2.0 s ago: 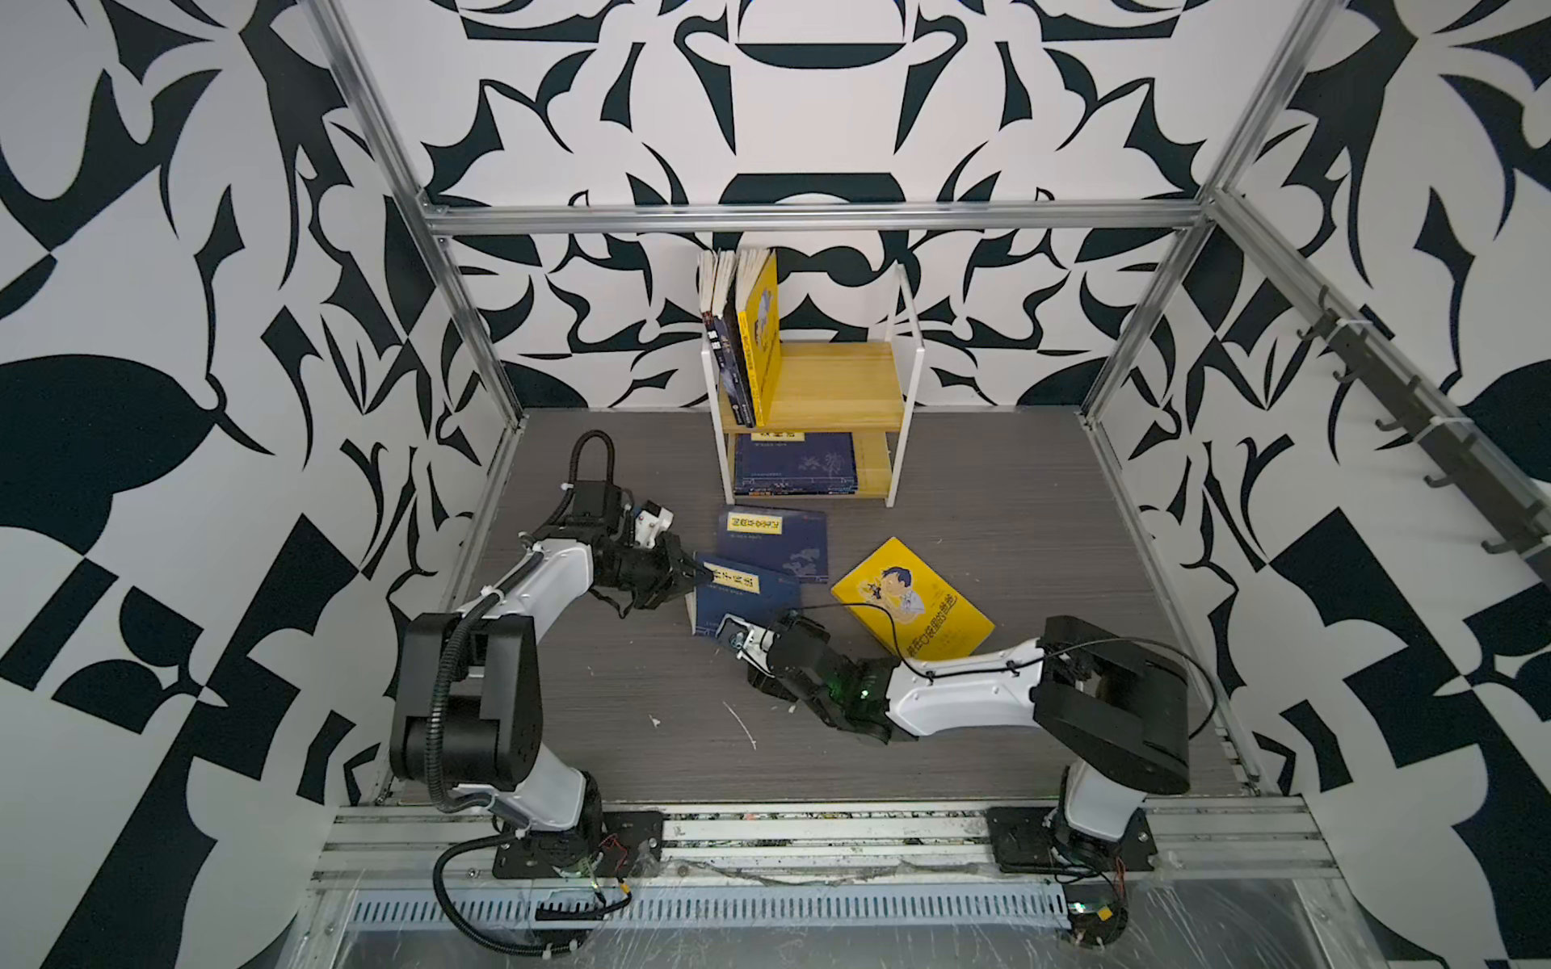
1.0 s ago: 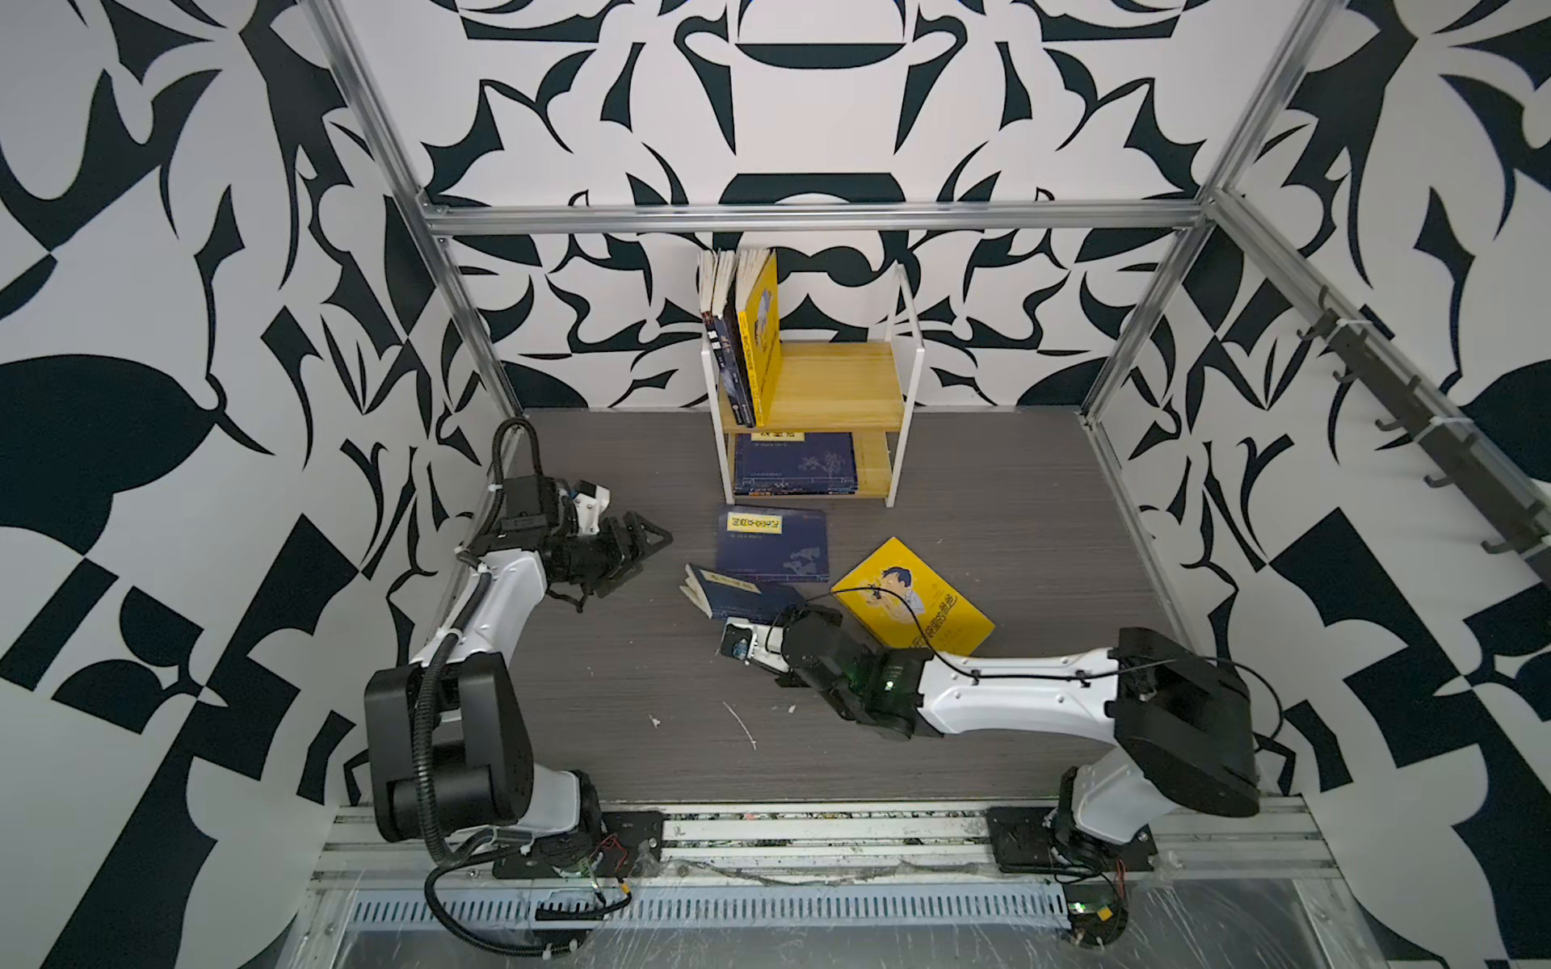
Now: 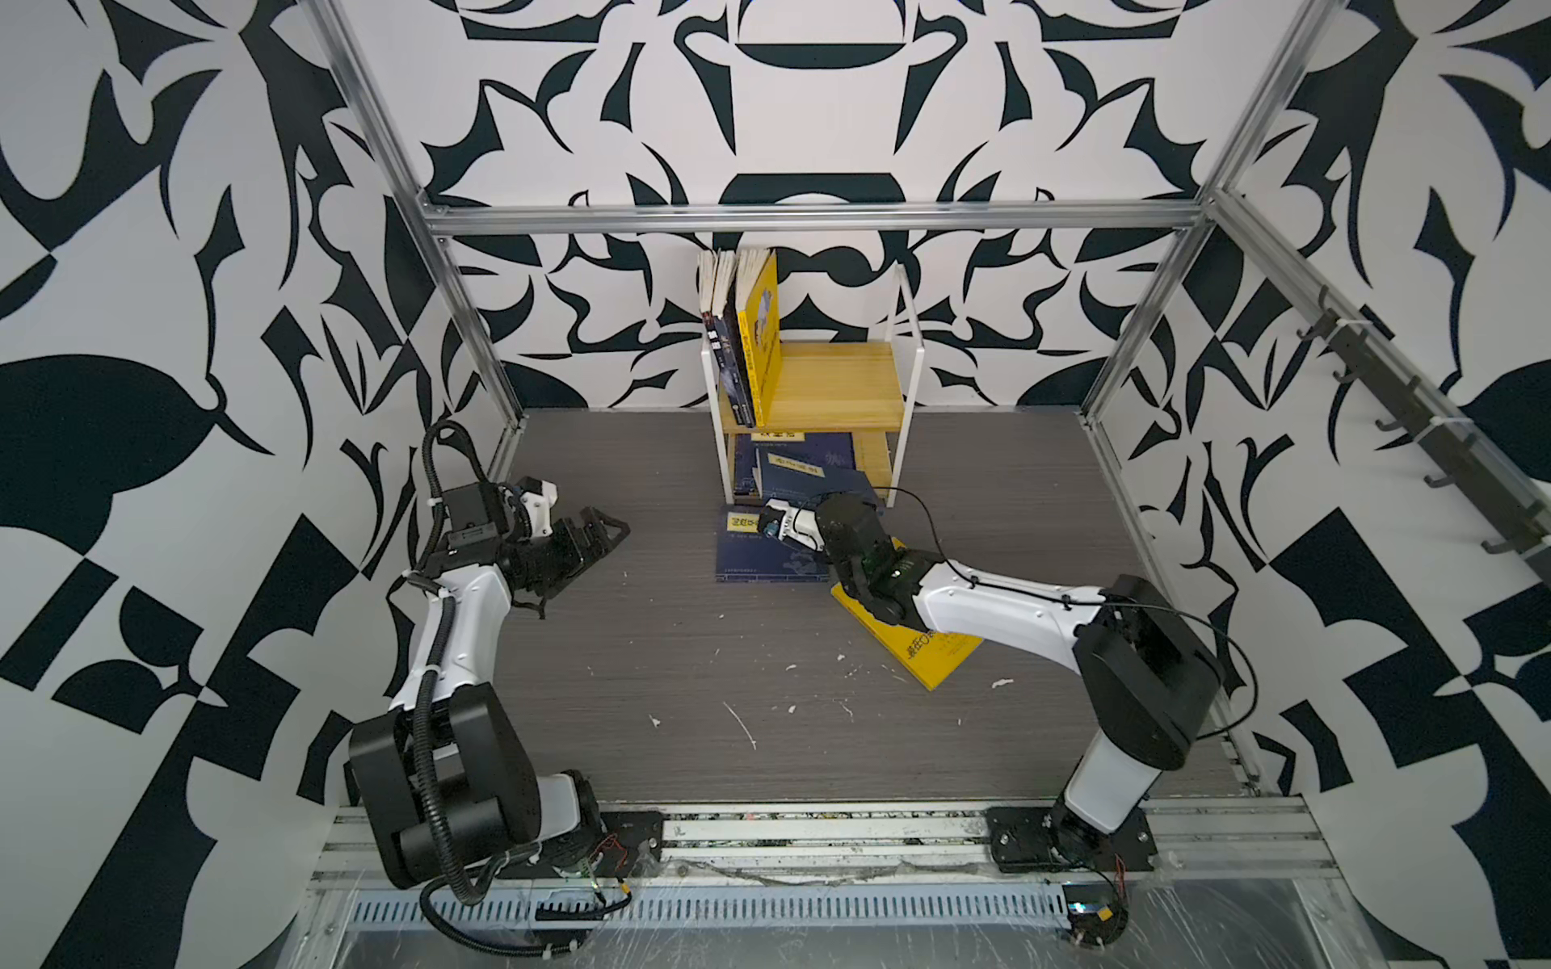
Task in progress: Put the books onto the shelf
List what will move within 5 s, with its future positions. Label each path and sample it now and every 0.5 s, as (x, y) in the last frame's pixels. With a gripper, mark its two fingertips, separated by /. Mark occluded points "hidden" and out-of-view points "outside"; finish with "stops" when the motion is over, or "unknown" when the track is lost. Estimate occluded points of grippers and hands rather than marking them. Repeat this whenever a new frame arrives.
robot's right gripper: (829, 497)/(829, 496) (817, 473)/(817, 472) (815, 489)/(816, 488) (814, 483)/(815, 474) (811, 490)/(812, 478) (802, 485)/(804, 470) (808, 489)/(807, 467) (824, 503)/(824, 475) (819, 485)/(820, 461) stops

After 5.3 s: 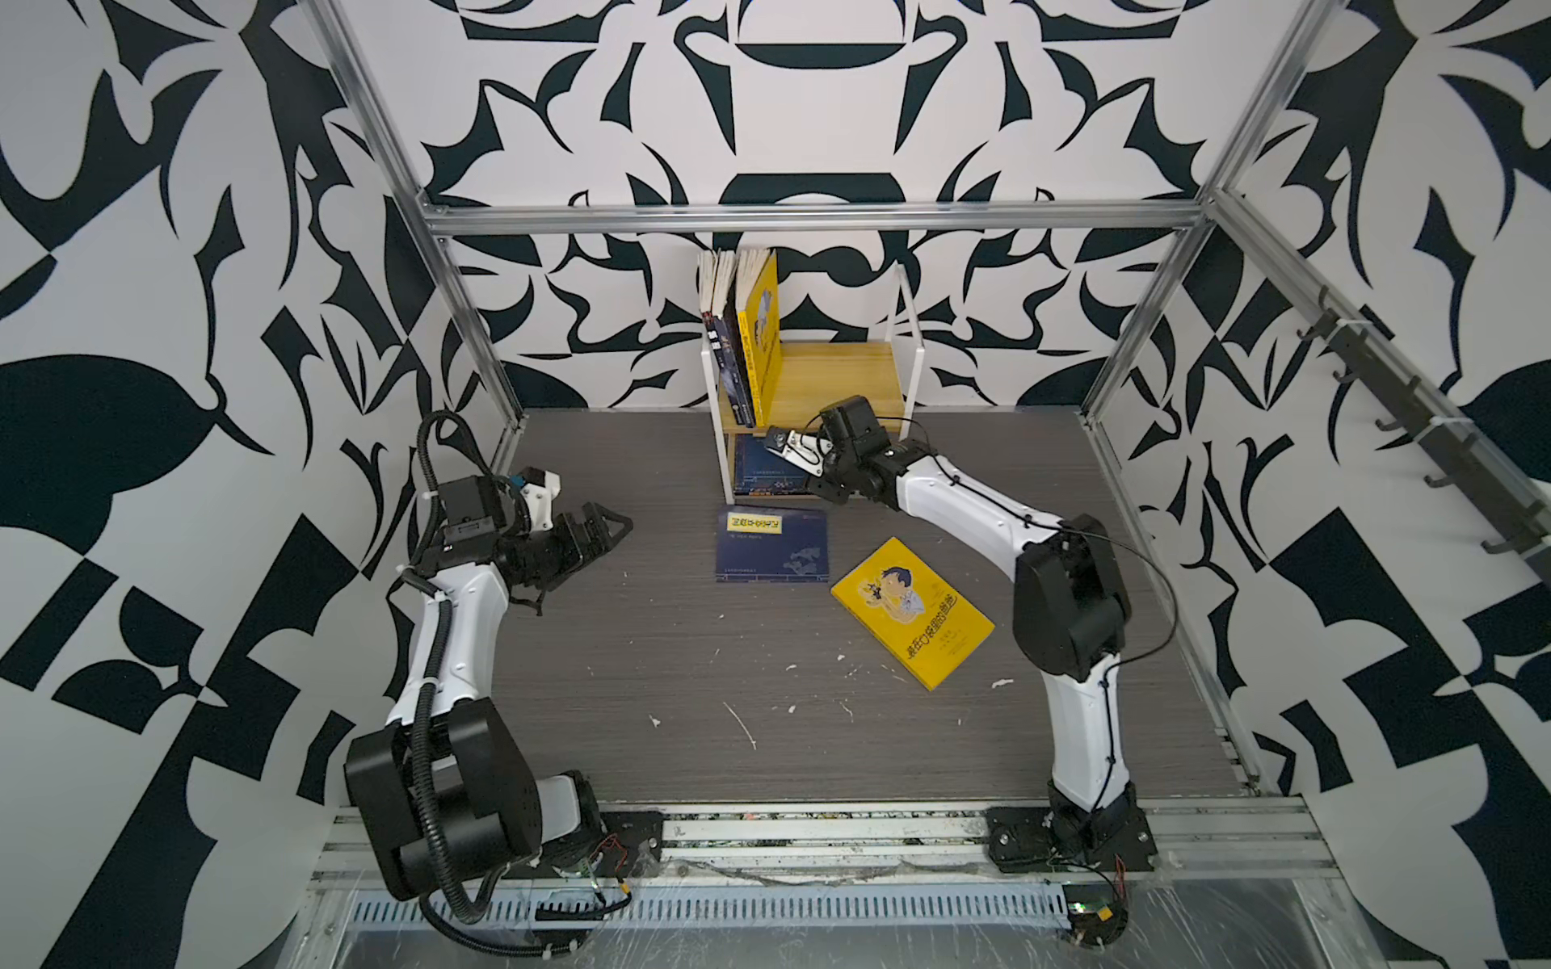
robot's left gripper: (591, 552)/(631, 526) (637, 495)/(675, 477) (700, 514)/(736, 493) (829, 526)/(870, 535) (857, 555)/(902, 572) (856, 556)/(901, 575) (877, 558)/(910, 569) (883, 569)/(900, 573) (894, 573)/(897, 573) (896, 553)/(896, 553) (891, 558)/(891, 558)
robot's right gripper: (809, 475)/(820, 449) (829, 503)/(857, 491) (868, 547)/(895, 551) (942, 616)/(970, 633) (970, 654)/(998, 677) (965, 661)/(993, 684) (954, 648)/(980, 670) (964, 638)/(988, 660) (962, 639)/(990, 657) (973, 623)/(1009, 630) (954, 619)/(991, 610)

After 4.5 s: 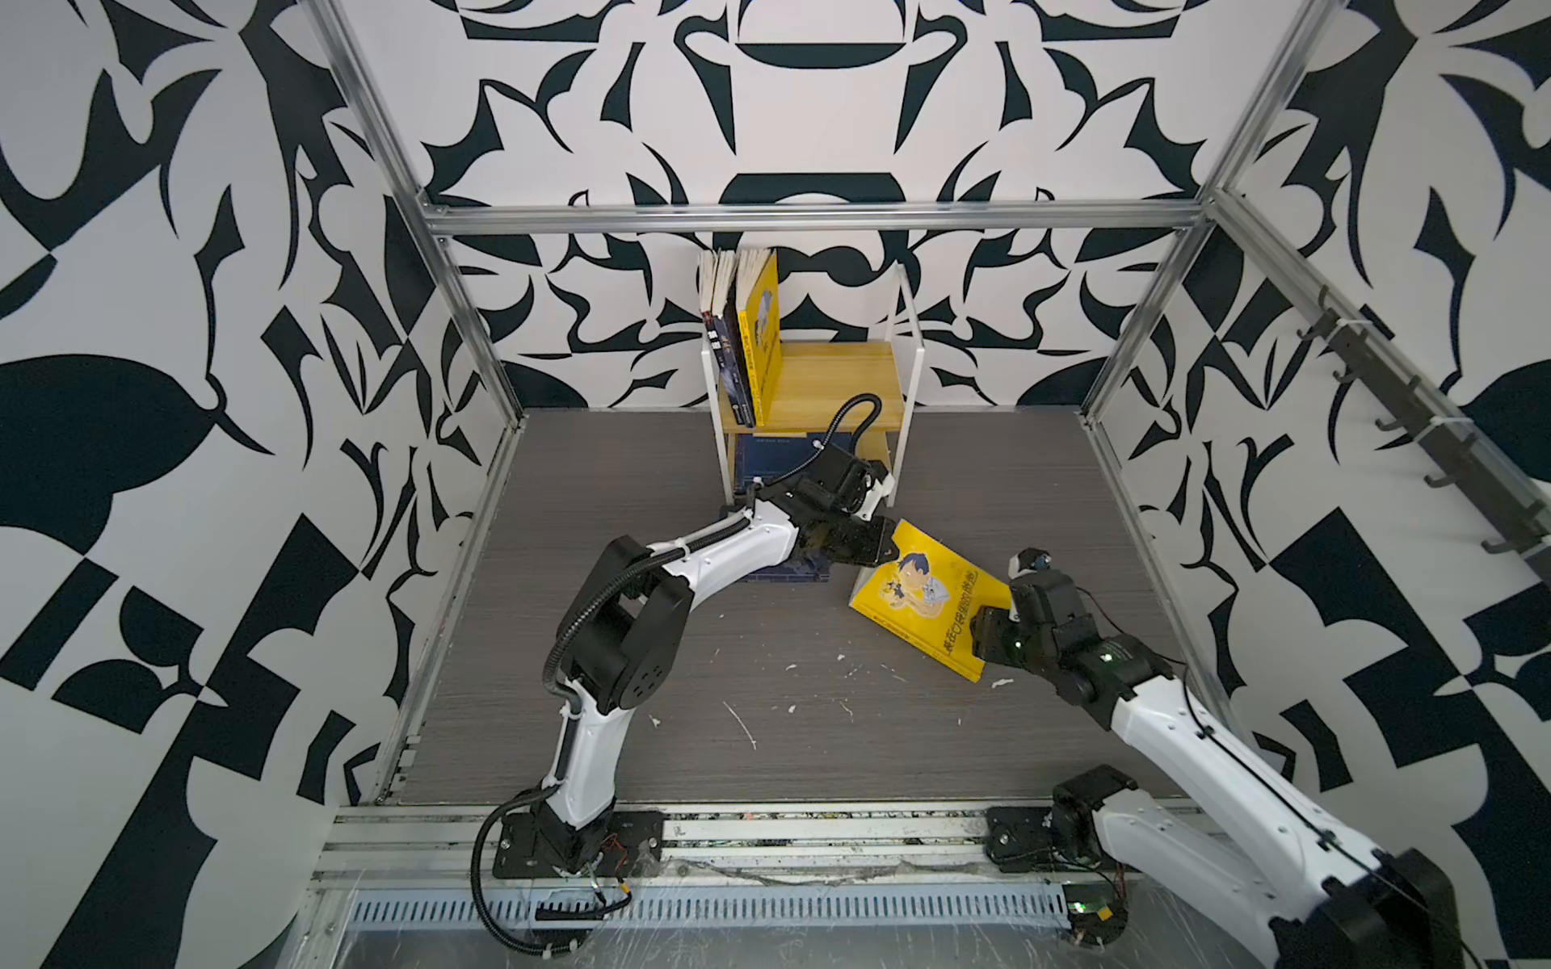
yellow cartoon book: (933, 598) (926, 601) (923, 601) (922, 603) (921, 605) (921, 613) (906, 586) (865, 532) (836, 447) (842, 358) (819, 329)
robot's left gripper: (896, 553)/(896, 553) (891, 558)/(891, 558) (891, 558)/(891, 558) (893, 560)/(893, 560) (893, 562)/(896, 563) (872, 531)/(915, 543) (781, 486)/(832, 502) (675, 474)/(729, 488) (603, 522)/(656, 518) (589, 511)/(642, 504) (590, 511)/(643, 503)
robot's right gripper: (973, 623)/(1009, 630) (954, 619)/(991, 610) (894, 645)/(915, 612) (903, 655)/(917, 621) (915, 631)/(915, 630) (921, 630)/(922, 628) (918, 616)/(919, 615) (886, 573)/(888, 572) (853, 490)/(855, 490) (856, 377)/(858, 377) (818, 362)/(820, 362)

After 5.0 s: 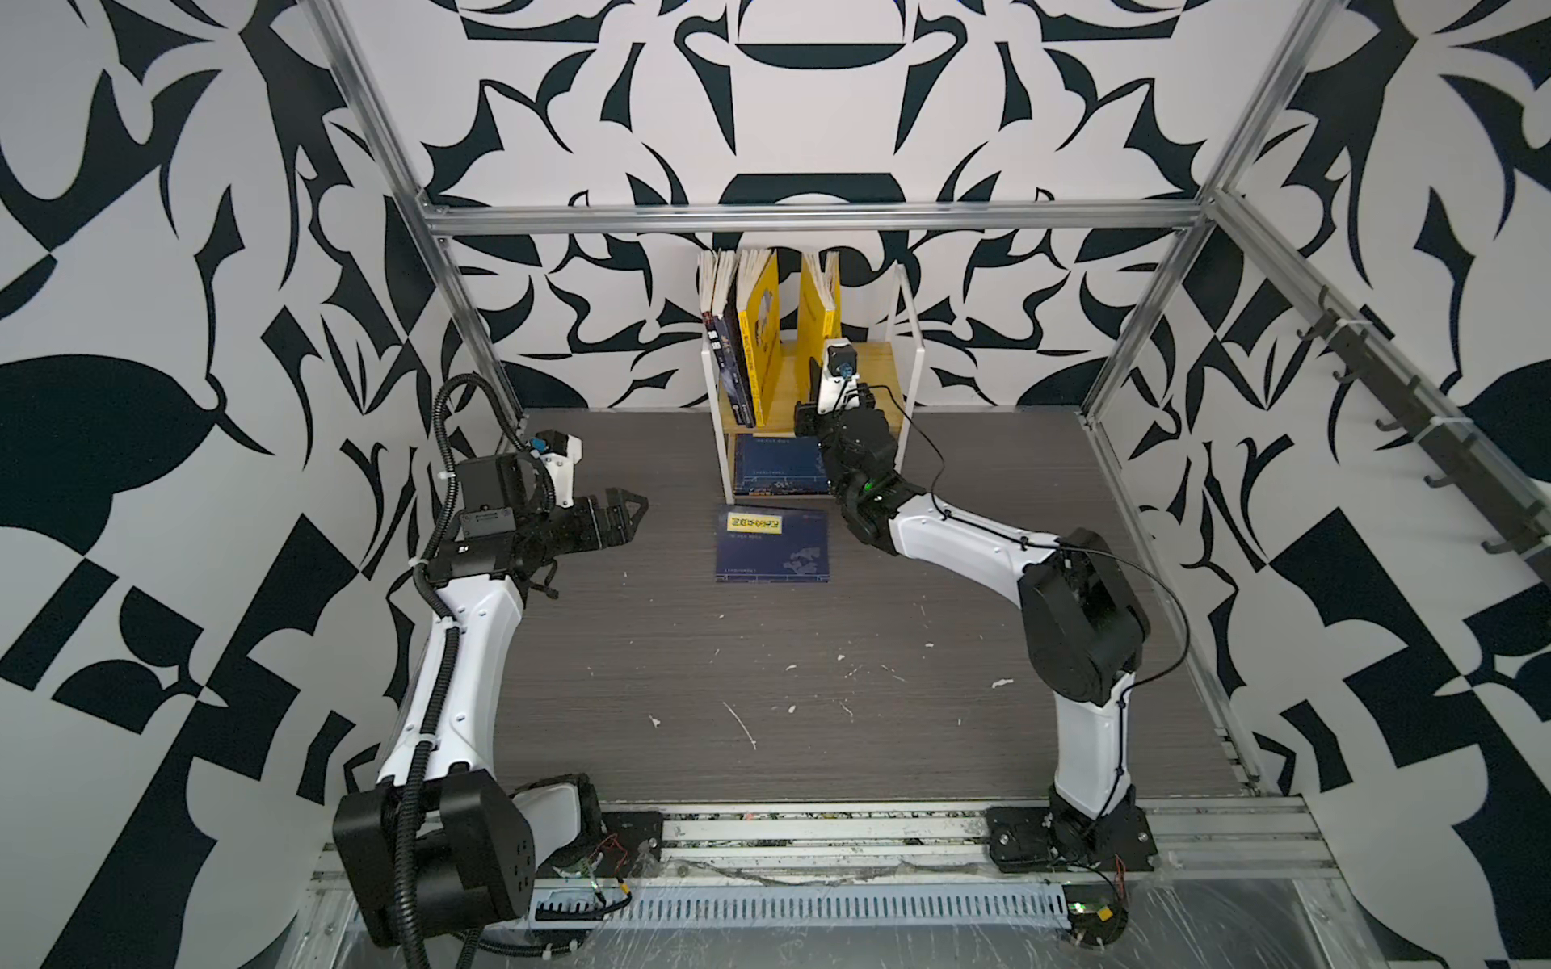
yellow cartoon book: (819, 329) (793, 333) (773, 333) (776, 333) (781, 335) (777, 336) (771, 337) (761, 337) (758, 337) (759, 337) (773, 337)
robot's right gripper: (818, 362)/(820, 362) (787, 365)/(789, 365) (765, 367)/(772, 365) (759, 417)/(783, 403) (784, 428)/(798, 419) (814, 381)/(814, 381) (789, 365)/(789, 365) (770, 337)/(770, 337) (740, 268)/(740, 268) (730, 276)/(730, 276) (772, 268)/(774, 267)

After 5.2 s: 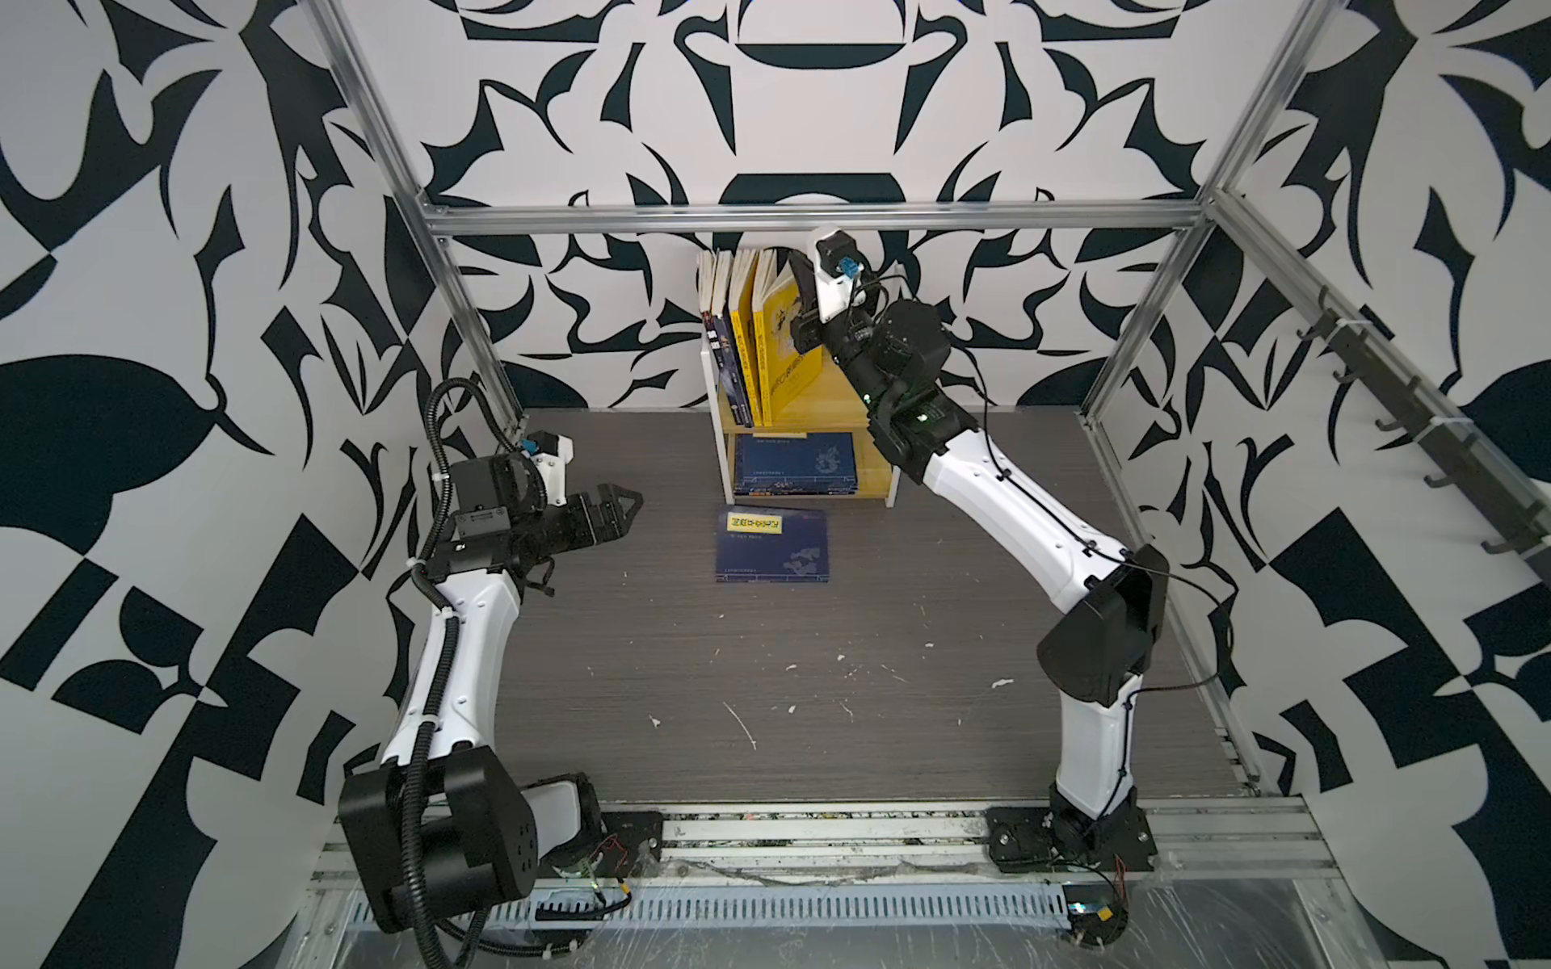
robot's left gripper: (588, 511)/(637, 499) (589, 511)/(638, 499) (589, 511)/(637, 499) (589, 511)/(637, 498) (588, 455)/(628, 442) (629, 431)/(664, 414) (632, 463)/(670, 442) (632, 471)/(671, 449) (639, 500)/(677, 475) (675, 544)/(708, 514) (698, 557)/(726, 529)
robot's right gripper: (792, 255)/(795, 253) (836, 277)/(836, 277) (766, 289)/(766, 289) (743, 279)/(743, 278) (739, 276)/(739, 276) (740, 291)/(740, 291) (767, 311)/(767, 311) (811, 307)/(811, 307) (846, 377)/(858, 373) (835, 526)/(859, 519) (826, 566)/(848, 564)

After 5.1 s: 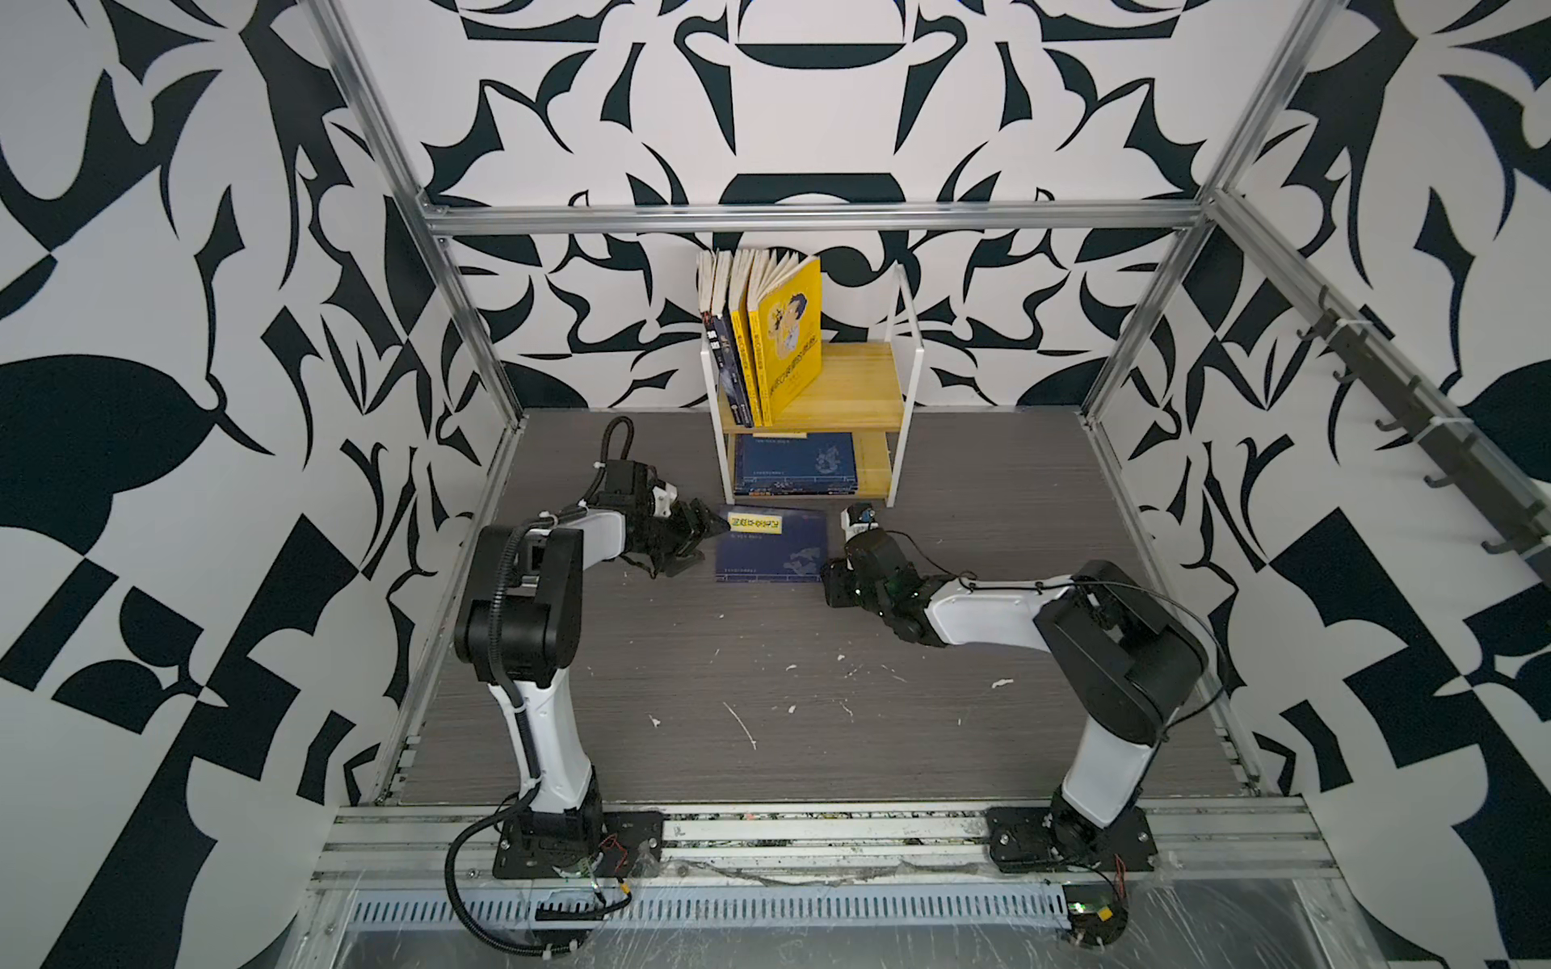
dark blue book with yellow label: (771, 545) (773, 545) (782, 547) (791, 551) (798, 560) (800, 562) (801, 556) stops
robot's left gripper: (703, 555)/(729, 528) (720, 556)/(741, 533) (730, 559)/(737, 550) (736, 549)/(737, 548) (743, 551)/(743, 551) (730, 559)/(756, 534) (752, 560)/(771, 543) (762, 550)/(764, 548) stops
robot's right gripper: (824, 568)/(846, 567) (810, 566)/(830, 566) (817, 575)/(837, 575) (826, 574)/(849, 571) (846, 563)/(881, 549) (849, 575)/(882, 568) (833, 581)/(861, 579) (832, 578)/(860, 577) (849, 581)/(880, 567) (823, 633)/(843, 601) (824, 589)/(827, 585)

